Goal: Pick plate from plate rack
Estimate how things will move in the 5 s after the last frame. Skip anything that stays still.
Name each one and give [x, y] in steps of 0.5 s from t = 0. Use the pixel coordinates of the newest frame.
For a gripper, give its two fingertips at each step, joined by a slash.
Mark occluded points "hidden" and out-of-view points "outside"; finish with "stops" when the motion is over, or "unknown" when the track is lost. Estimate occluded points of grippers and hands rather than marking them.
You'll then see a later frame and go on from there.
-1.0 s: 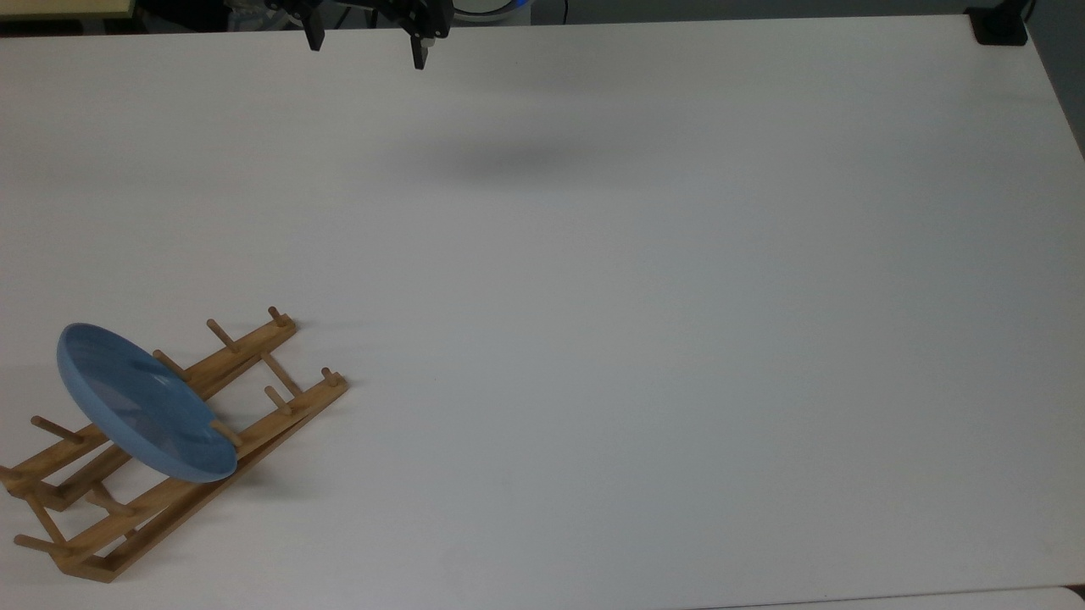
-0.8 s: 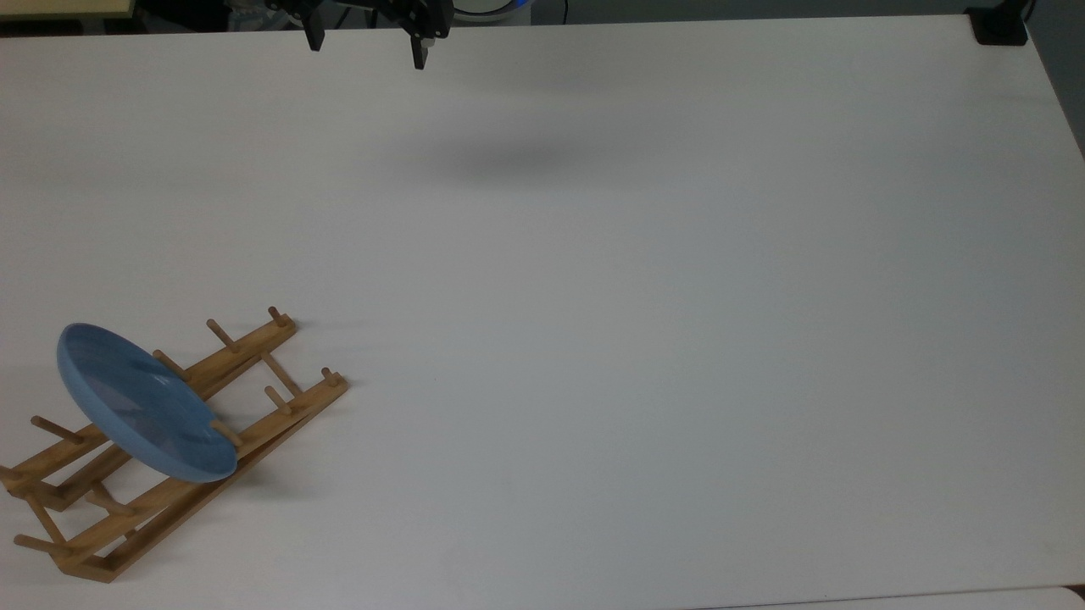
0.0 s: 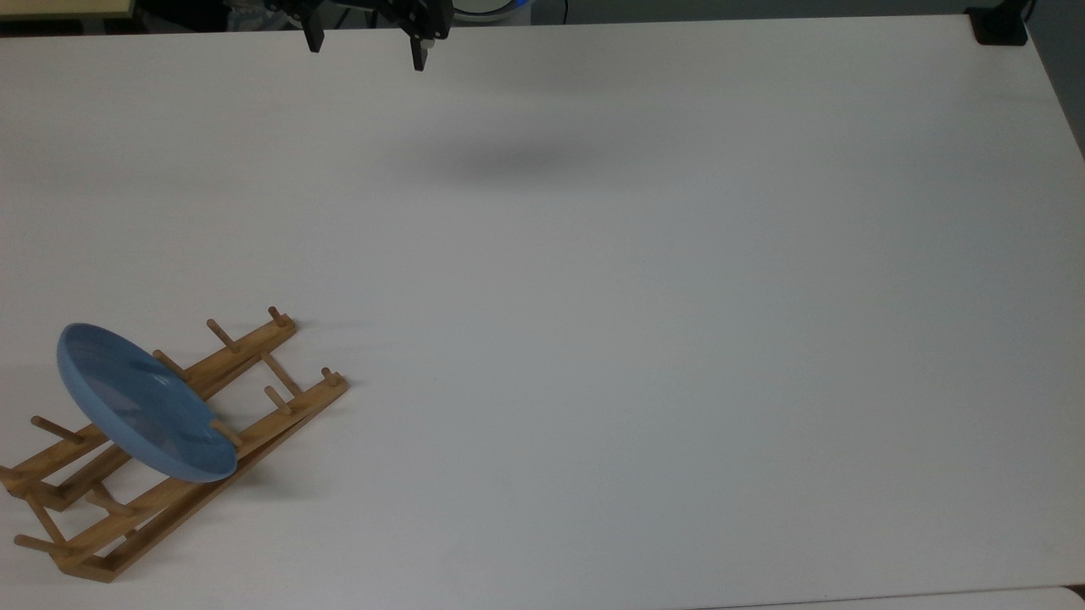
blue plate: [147, 403] [147, 403] [147, 403] [147, 403] [147, 403] [145, 403] [124, 396] [85, 378] [155, 376] [335, 339] [476, 245]
gripper: [322, 49]/[416, 65] [261, 106]/[359, 125] [150, 204]/[251, 234] [54, 276]/[136, 305] [33, 312]/[97, 336] [49, 337]/[79, 348] [33, 335]/[37, 336] outside [47, 311]/[52, 313] [244, 292]/[248, 293] [397, 225]/[401, 225]

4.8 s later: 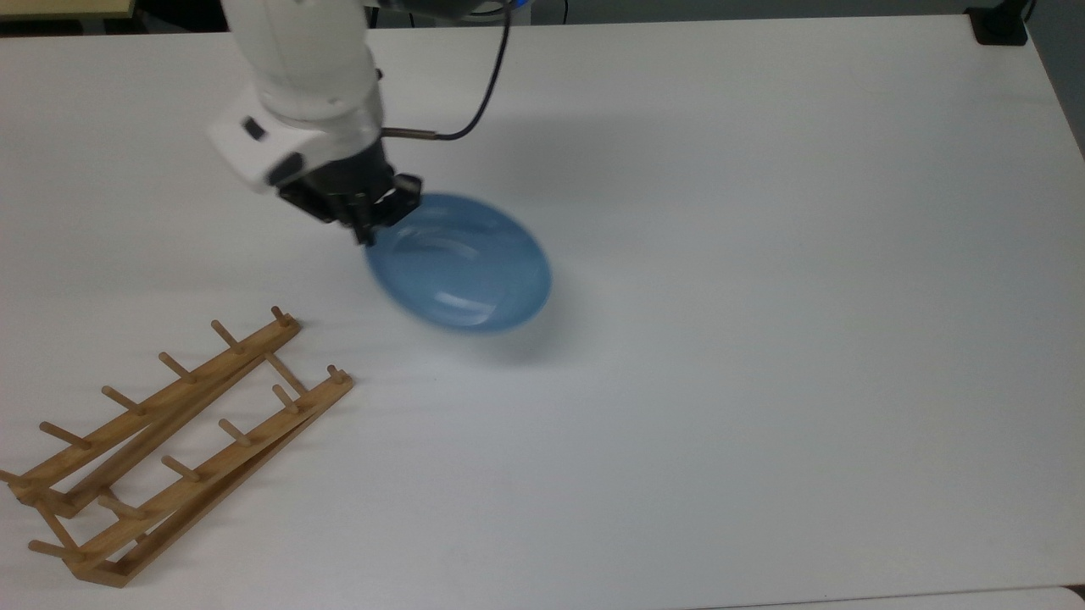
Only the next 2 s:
blue plate: [458, 263] [510, 214] stops
gripper: [362, 243]/[366, 243] [431, 235]/[434, 234] [419, 248]/[449, 236] [356, 165]/[443, 159] [308, 53]/[407, 63]

